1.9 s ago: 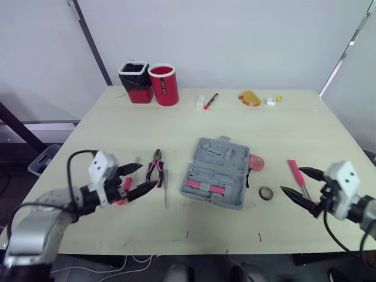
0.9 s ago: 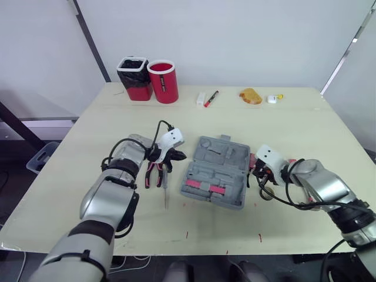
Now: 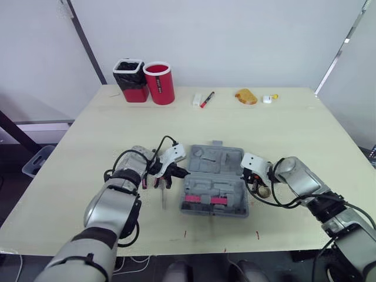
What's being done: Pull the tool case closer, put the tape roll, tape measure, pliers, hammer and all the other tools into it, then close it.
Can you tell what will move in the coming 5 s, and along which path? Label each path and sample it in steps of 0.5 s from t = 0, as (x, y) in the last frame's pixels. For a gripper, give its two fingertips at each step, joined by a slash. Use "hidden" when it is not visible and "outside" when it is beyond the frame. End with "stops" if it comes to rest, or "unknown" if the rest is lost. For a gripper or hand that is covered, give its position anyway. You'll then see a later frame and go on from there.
grey tool case: (215, 180) (215, 194) (219, 205) (219, 212) (222, 213) (222, 216) (222, 220) (222, 222) (224, 223) stops
left gripper: (189, 172)/(190, 174) (187, 186)/(188, 188) (188, 199)/(189, 201) (188, 206)/(189, 207) (191, 207)/(191, 209) (190, 210)/(190, 212) (190, 213)/(190, 214) (190, 215)/(190, 217) (192, 216)/(192, 218) (187, 214)/(188, 216) (175, 207)/(175, 209)
right gripper: (241, 176)/(241, 179) (242, 188)/(242, 190) (245, 197)/(244, 199) (246, 203)/(246, 205) (250, 204)/(249, 206) (250, 208)/(250, 210) (251, 212)/(250, 213) (251, 214)/(251, 216) (253, 215)/(252, 217) (257, 212)/(257, 214) (267, 202)/(266, 204)

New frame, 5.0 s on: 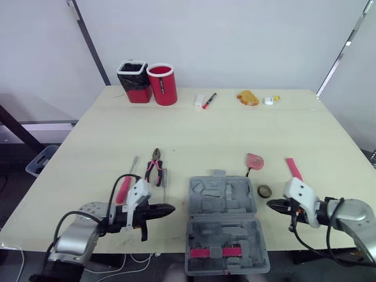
black tape roll: (264, 192) (264, 192) (265, 192) (266, 192) (266, 192) (265, 192) (243, 168) (191, 174) (194, 184) (192, 186) (192, 186)
left gripper: (175, 207)/(175, 209) (131, 204)/(141, 218) (145, 191)/(152, 213) (173, 176)/(176, 206) (177, 176)/(179, 207) (177, 177)/(179, 207) (167, 174)/(173, 202) (130, 177)/(140, 199) (133, 177)/(142, 200) (134, 177)/(142, 200) (136, 177)/(145, 200)
right gripper: (267, 202)/(266, 204) (316, 200)/(305, 218) (305, 189)/(295, 213) (275, 180)/(270, 203) (267, 184)/(265, 204) (265, 186)/(263, 199) (243, 163)/(241, 173) (191, 169)/(189, 179) (194, 179)/(192, 189) (192, 180)/(191, 191) (187, 175)/(185, 188)

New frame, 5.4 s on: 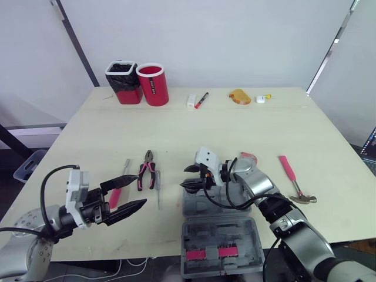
pink tape measure: (248, 160) (248, 160) (248, 160) (251, 161) (254, 162) (254, 162) (255, 162) (252, 162) (251, 162) (253, 162) (266, 186)
left gripper: (139, 177)/(147, 200) (142, 176)/(149, 199) (143, 175)/(151, 198) (139, 180)/(149, 200) (123, 195)/(137, 211) (118, 195)/(133, 211) (143, 174)/(155, 194) (161, 165)/(169, 189) (160, 170)/(168, 194) (159, 170)/(168, 195) (166, 174)/(172, 201)
right gripper: (183, 170)/(180, 185) (189, 177)/(186, 188) (192, 180)/(189, 189) (208, 178)/(203, 190) (266, 189)/(254, 208) (306, 196)/(287, 211) (279, 166)/(262, 178) (253, 154)/(246, 172) (246, 154)/(241, 170) (253, 156)/(247, 172) (272, 185)/(264, 196)

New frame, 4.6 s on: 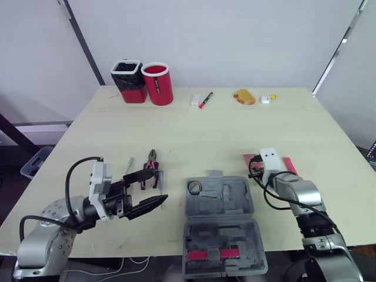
pink tape measure: (253, 162) (270, 192) (270, 216) (270, 226) (271, 226) (271, 221) (267, 209) (261, 198) (246, 189) (238, 187) (237, 188)
left gripper: (159, 170)/(169, 195) (168, 175)/(173, 202) (165, 182)/(168, 213) (165, 185)/(165, 219) (167, 188)/(165, 223) (168, 189)/(166, 224) (166, 187)/(166, 221) (163, 185)/(166, 217) (155, 183)/(160, 213) stops
right gripper: (254, 157)/(249, 172) (276, 192)/(268, 202) (279, 218)/(270, 229) (282, 219)/(274, 242) (273, 211)/(275, 242) (263, 206)/(273, 235) (260, 196)/(269, 223) (256, 186)/(263, 211) (243, 179)/(247, 200) (237, 178)/(239, 197) (236, 178)/(236, 198)

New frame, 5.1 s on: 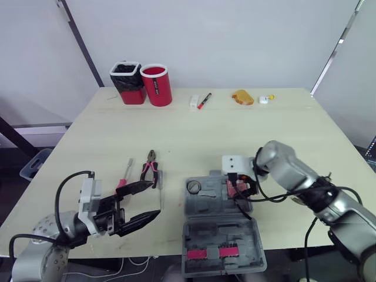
left gripper: (154, 183)/(161, 210) (156, 181)/(162, 208) (157, 180)/(163, 208) (157, 180)/(164, 205) (145, 186)/(156, 205) (120, 201)/(137, 213) (113, 188)/(133, 196) (119, 170)/(143, 176) (125, 163)/(154, 166) (139, 163)/(162, 166) (141, 165)/(162, 168)
right gripper: (236, 177)/(236, 198) (226, 180)/(226, 192) (235, 179)/(233, 187) (235, 182)/(232, 188) (250, 181)/(245, 187) (300, 201)/(285, 212) (307, 196)/(290, 214) (281, 172)/(268, 195) (259, 154)/(249, 180) (256, 152)/(246, 177) (257, 157)/(247, 184)

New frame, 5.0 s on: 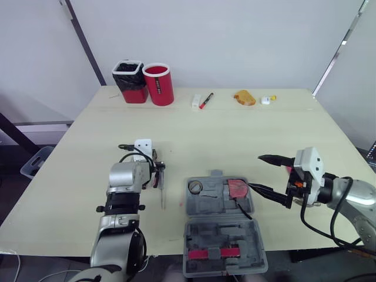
pink and black pliers: (152, 169) (151, 169) (150, 166) (147, 155) (159, 162) (171, 169) (178, 173) (205, 183) (220, 198) (216, 202) (209, 202)
left gripper: (141, 165)/(162, 168) (144, 165)/(159, 167) (145, 162)/(156, 165) (144, 151)/(154, 156) (159, 157)/(165, 165) (174, 162)/(176, 174) (184, 164)/(184, 181) (186, 164)/(186, 188) (156, 178)/(157, 205) (149, 181)/(149, 209) (150, 183)/(150, 211)
right gripper: (257, 157)/(247, 184) (259, 158)/(248, 185) (259, 159)/(248, 185) (253, 158)/(243, 183) (231, 163)/(225, 181) (209, 169)/(207, 179) (196, 173)/(196, 177) (223, 180)/(222, 186) (238, 195)/(237, 201) (233, 199)/(233, 204) (226, 199)/(226, 204)

